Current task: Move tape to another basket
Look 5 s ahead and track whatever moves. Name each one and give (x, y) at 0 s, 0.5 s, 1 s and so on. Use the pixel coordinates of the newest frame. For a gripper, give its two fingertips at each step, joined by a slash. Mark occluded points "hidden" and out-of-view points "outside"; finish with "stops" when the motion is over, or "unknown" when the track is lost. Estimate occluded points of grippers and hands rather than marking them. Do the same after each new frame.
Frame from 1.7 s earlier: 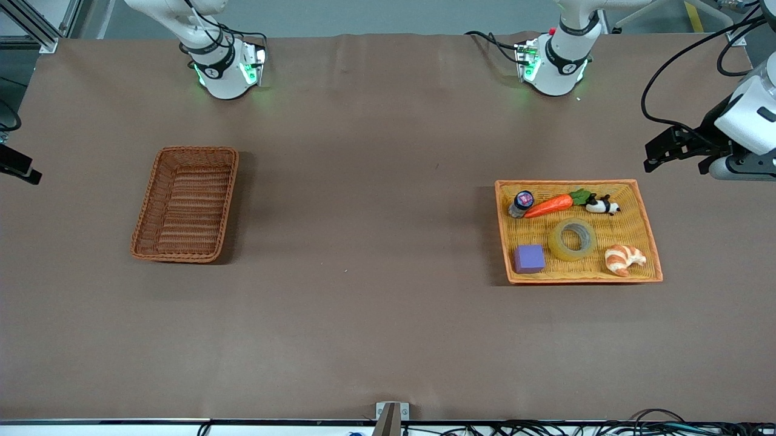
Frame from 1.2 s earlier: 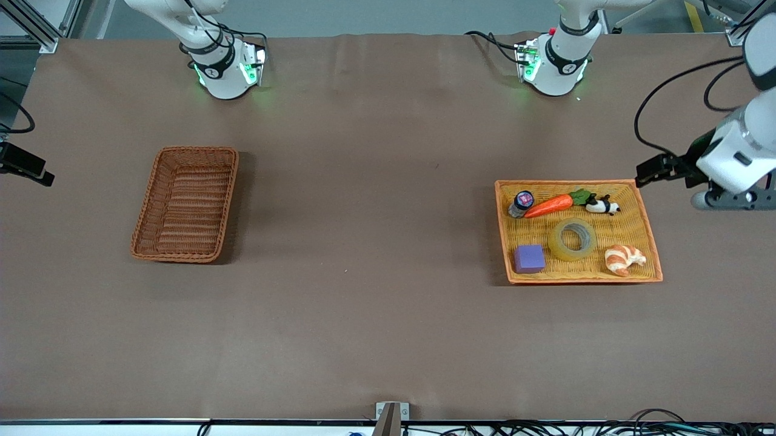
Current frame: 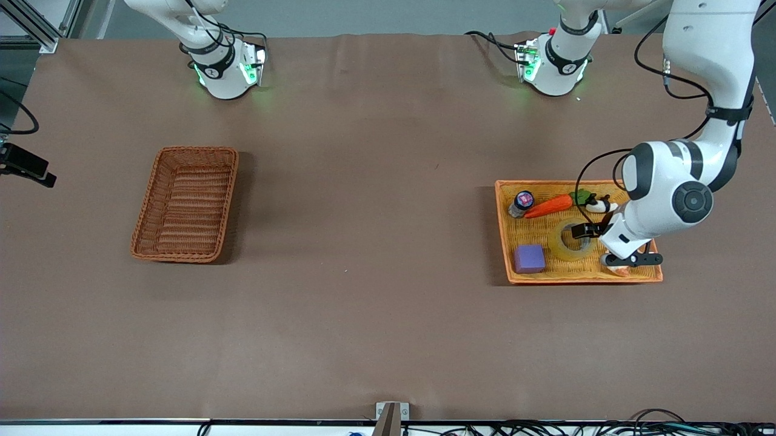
yellowish tape roll: (572, 240) (572, 240) (574, 239) (567, 233) (483, 224) (404, 212) (360, 211) (352, 213) stops
robot's left gripper: (576, 235)/(609, 234) (574, 239)/(597, 238) (583, 240)/(590, 239) (584, 232)/(592, 233) (500, 224)/(508, 225) (412, 209)/(420, 210) (371, 203)/(378, 204) (360, 215)/(375, 217) (396, 212)/(433, 209) (475, 218)/(518, 217) (540, 212)/(586, 211)
robot's right gripper: outside/(52, 183) outside/(51, 182) outside/(50, 181) outside/(51, 180) outside/(51, 180) (0, 176)/(52, 180) (0, 176)/(52, 180) (10, 179)/(61, 181) (79, 200)/(128, 196) (247, 231)/(286, 225) (304, 223)/(336, 213)

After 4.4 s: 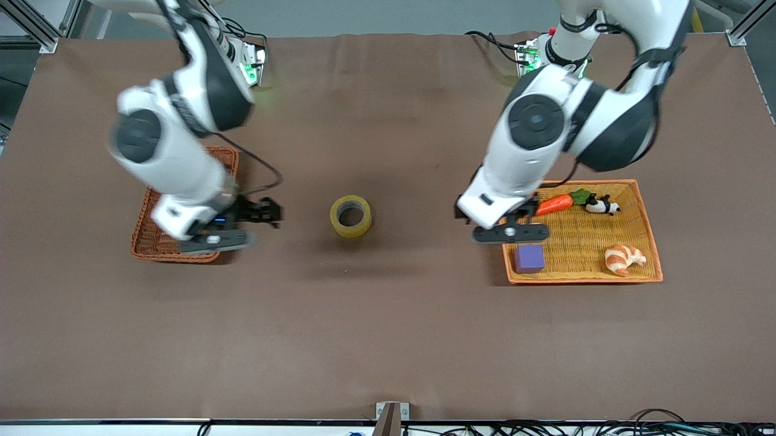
yellowish tape roll: (352, 217) (352, 217) (352, 217) (352, 217) (349, 217) (339, 217) (278, 217) (170, 207) (174, 198) (183, 200) (190, 205)
robot's left gripper: (468, 219)/(510, 217) (534, 214)/(580, 212) (615, 190)/(665, 190) (656, 169)/(710, 170) (653, 171)/(705, 172) (645, 171)/(695, 172) (645, 174)/(696, 175) stops
robot's right gripper: (234, 231)/(274, 225) (302, 225)/(334, 215) (315, 223)/(345, 212) (315, 230)/(344, 220) (322, 228)/(341, 222) (327, 223)/(334, 221) (249, 223)/(258, 223) (139, 210)/(148, 209) (154, 202)/(161, 201) (164, 205)/(171, 204) (160, 210)/(181, 208)

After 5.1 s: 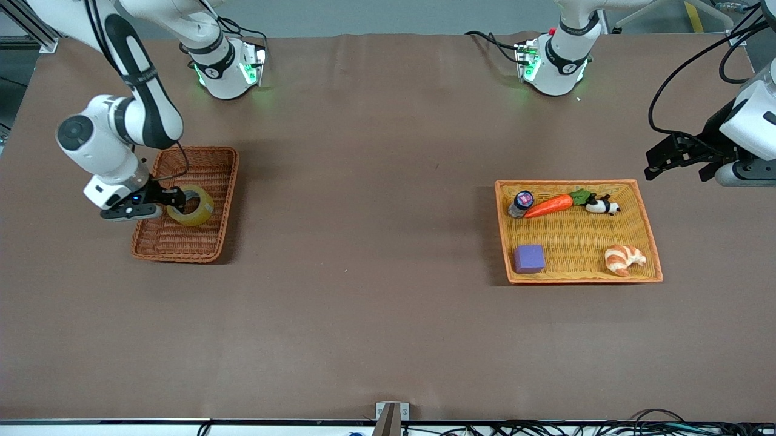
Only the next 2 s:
robot's right gripper: (156, 212)/(180, 209) (67, 212)/(108, 210) (6, 183)/(52, 191) outside/(46, 164) (2, 158)/(54, 165)

